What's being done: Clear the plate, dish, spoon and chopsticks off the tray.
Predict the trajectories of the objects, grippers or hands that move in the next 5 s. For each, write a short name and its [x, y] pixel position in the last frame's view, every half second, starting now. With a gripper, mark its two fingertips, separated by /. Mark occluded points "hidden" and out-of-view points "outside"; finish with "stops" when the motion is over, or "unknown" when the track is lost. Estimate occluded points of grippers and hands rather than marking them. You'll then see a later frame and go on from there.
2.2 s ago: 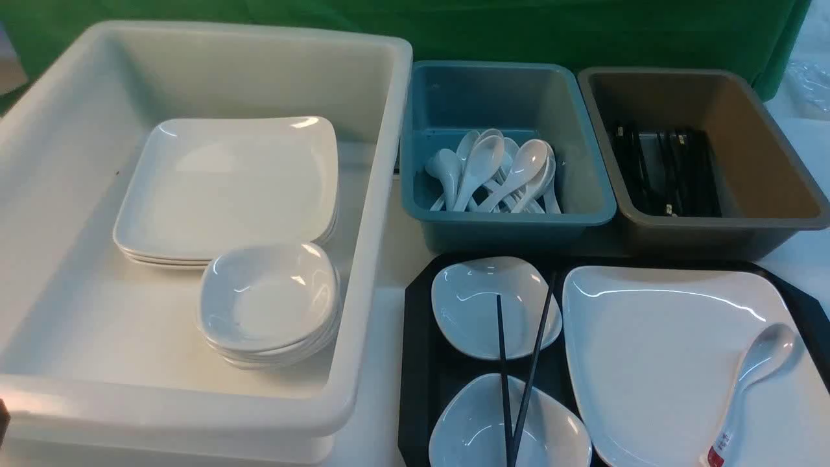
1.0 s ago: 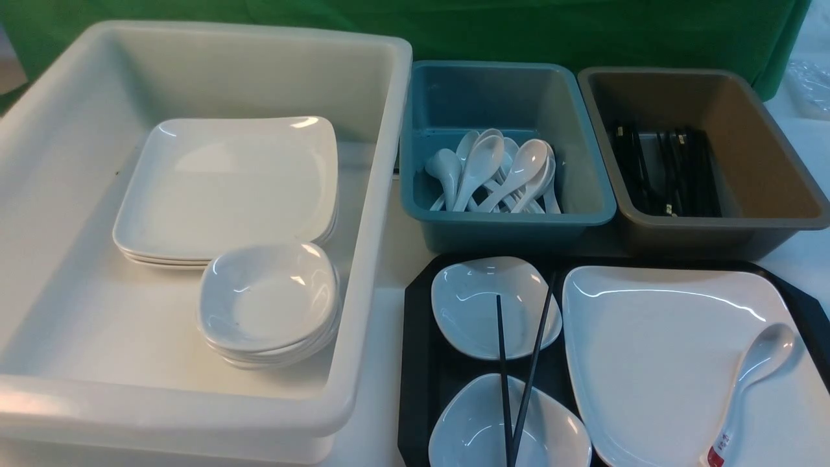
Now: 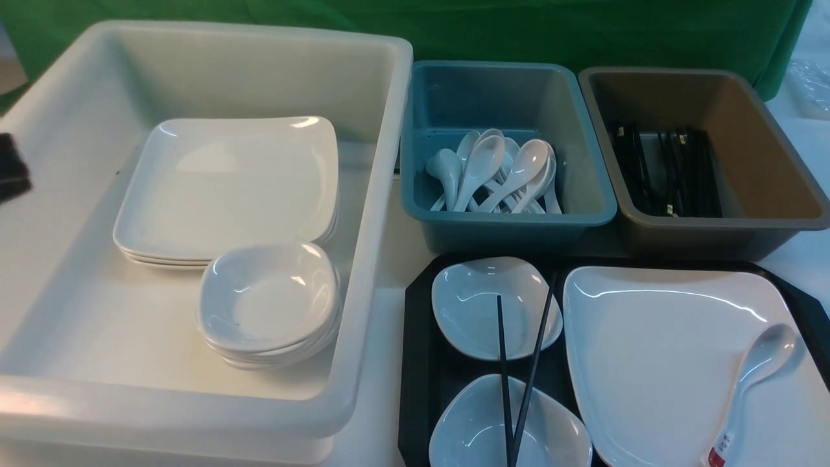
white ceramic spoon: [751, 387] [751, 387] [751, 387] [755, 354] [760, 321] [698, 266] [537, 179] [482, 165] [475, 170] stops
robot's left gripper: [2, 165]/[2, 165] [376, 219]/[376, 219] [603, 335]/[603, 335] [634, 307]/[634, 307] [651, 276]/[651, 276] [519, 106]/[519, 107] [419, 103]/[419, 103] [407, 156]/[407, 156] [429, 231]/[429, 231] [418, 245]/[418, 245] [389, 291]/[389, 291]
robot's right gripper: outside outside [767, 390]/[790, 393] [709, 409]/[770, 421] [736, 415]/[744, 417] [688, 198]/[694, 199] [520, 99]/[531, 101] [540, 118]/[564, 118] [635, 256]/[659, 254] [494, 439]/[546, 426] [482, 433]/[527, 426]

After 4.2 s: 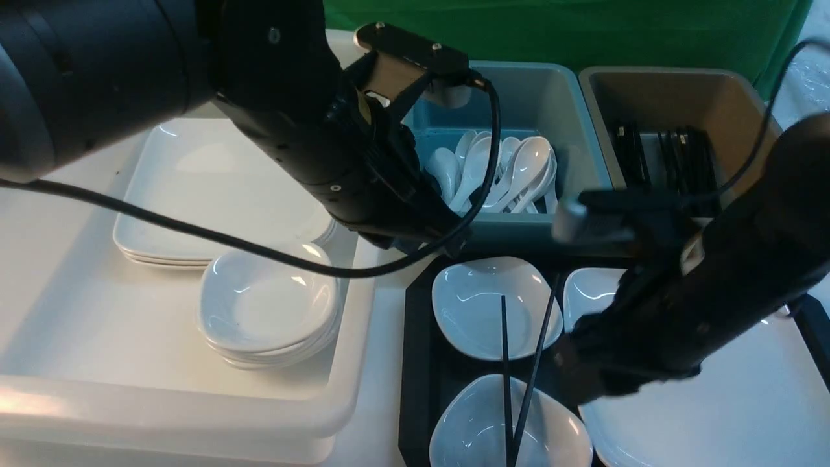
black chopstick: [507, 387] [508, 388] [509, 390] [510, 392] [560, 358] [635, 244] [695, 145] [706, 149] [677, 169] stops
black chopstick: [533, 374] [531, 374] [529, 375] [527, 376] [558, 339] [628, 223] [692, 125] [709, 131] [668, 163] stops
robot's left gripper: [418, 238]/[418, 238] [395, 281]/[395, 281] [390, 291]/[390, 291] [390, 289]/[390, 289] [406, 280]/[406, 280] [466, 224]/[466, 224] [531, 50]/[531, 50] [529, 66]/[529, 66] [524, 165]/[524, 165] [502, 311]/[502, 311] [492, 368]/[498, 373]
robot's right gripper: [575, 373]/[610, 366] [487, 442]/[540, 431] [487, 439]/[521, 435] [507, 441]/[514, 440] [550, 402]/[557, 401] [611, 260]/[617, 262] [677, 115]/[680, 120] [690, 117]/[695, 122] [689, 146]/[712, 161] [796, 68]/[799, 69] outside

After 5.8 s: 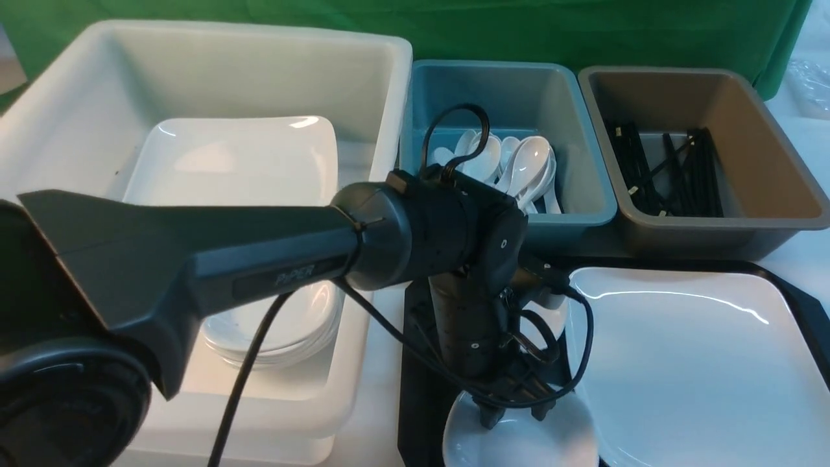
small white dish: [520, 438] [518, 400] [453, 267] [221, 224] [248, 271] [266, 291] [272, 300] stops
small white dish: [502, 305] [502, 304] hidden [502, 304] [502, 304] [502, 304] [502, 304] [502, 304] [495, 294] [459, 265] [341, 213]
robot's left gripper: [469, 394]/[495, 415] [483, 359]/[487, 362] [403, 196]/[407, 197] [150, 193]/[153, 193] [205, 248]/[208, 249] [141, 181]/[197, 199] [415, 210]/[417, 211] [534, 324]/[545, 343] [516, 318]/[541, 363] [525, 305]/[528, 309] [507, 125]/[510, 129]
robot's right gripper: outside outside [800, 290]/[803, 287] [568, 239]/[570, 236] [403, 231]/[406, 228] [434, 242]/[437, 239] [827, 181]/outside outside outside outside [743, 239]/[746, 238]

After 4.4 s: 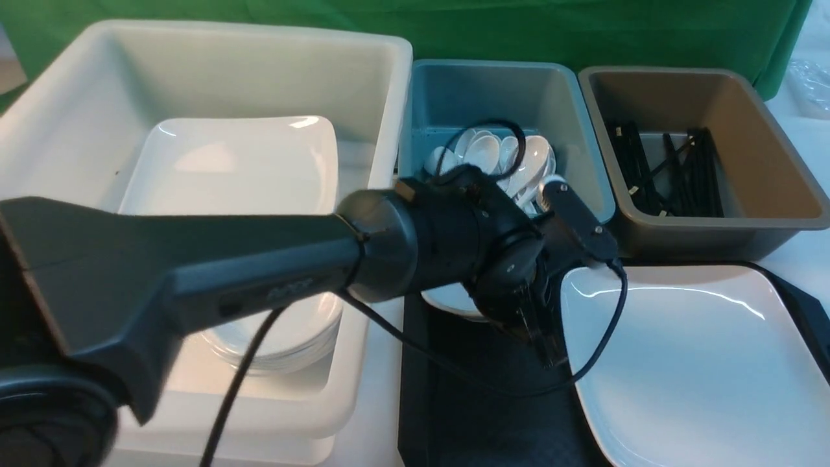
small white dish: [482, 275] [364, 223] [246, 171] [278, 287] [279, 293] [268, 294] stops
large white square plate: [695, 372] [695, 372] [695, 372] [695, 372] [695, 372] [695, 372] [695, 372] [695, 372] [683, 347] [653, 285] [623, 222]
robot's left gripper: [521, 314]/[525, 321] [544, 177]/[547, 180] [293, 138]/[297, 140] [300, 256]/[305, 258] [276, 203]/[334, 225] [489, 210]/[492, 211] [574, 256]/[596, 263] [553, 285]/[600, 298] [578, 290]/[593, 293] [583, 245]/[587, 247] [573, 152]/[577, 154]
robot's right gripper: outside [769, 283]/[773, 282] [556, 184]/[559, 183] [484, 149]/[487, 148] [613, 111]/[616, 109] outside outside outside outside outside outside

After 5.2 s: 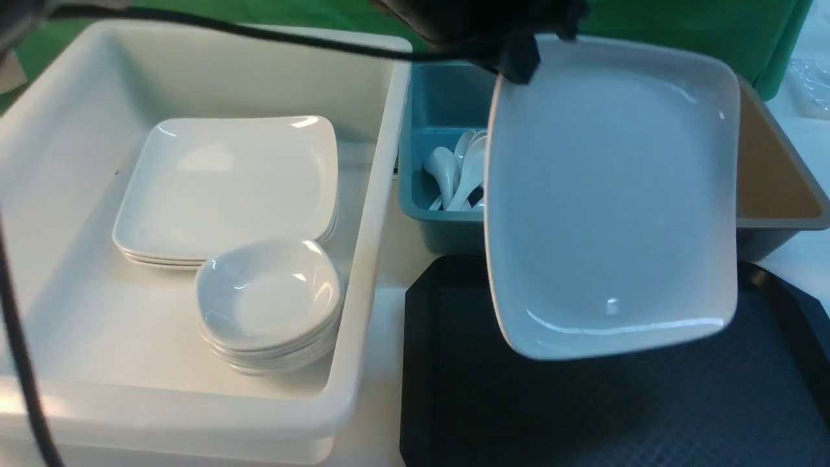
large white square plate: [611, 197] [383, 39] [195, 54] [217, 112] [230, 158] [228, 182] stops
robot's left gripper: [520, 59]/[524, 59] outside [56, 28]/[58, 25] [87, 145]/[89, 143] [124, 183]/[129, 178] [78, 226]/[122, 202] [189, 123]/[190, 123] [219, 158]/[219, 159] [181, 378]/[181, 379] [173, 366]/[174, 366] [168, 363]/[169, 363]
robot's right gripper: outside [621, 56]/[623, 54] [428, 2]/[431, 1] [353, 40]/[356, 39] [348, 54]/[351, 53] [352, 68]/[355, 67] outside outside outside outside outside

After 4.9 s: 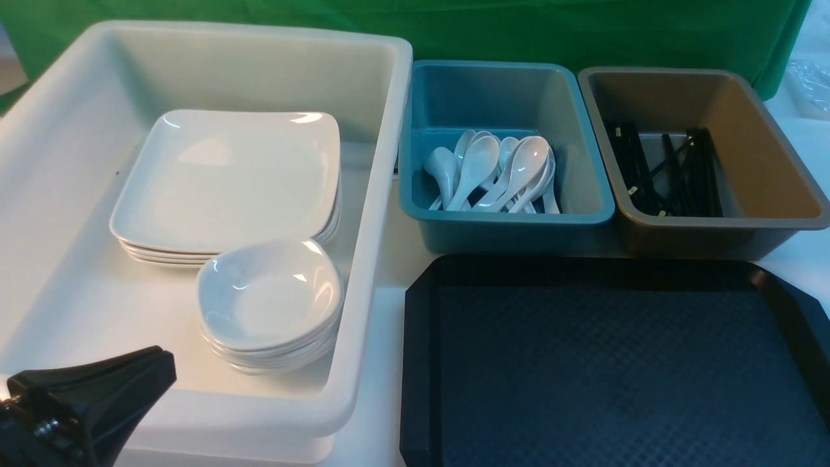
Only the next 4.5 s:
robot's left gripper: [168, 363]/[169, 363] [140, 341]/[140, 341] outside [12, 411]/[13, 411] stops

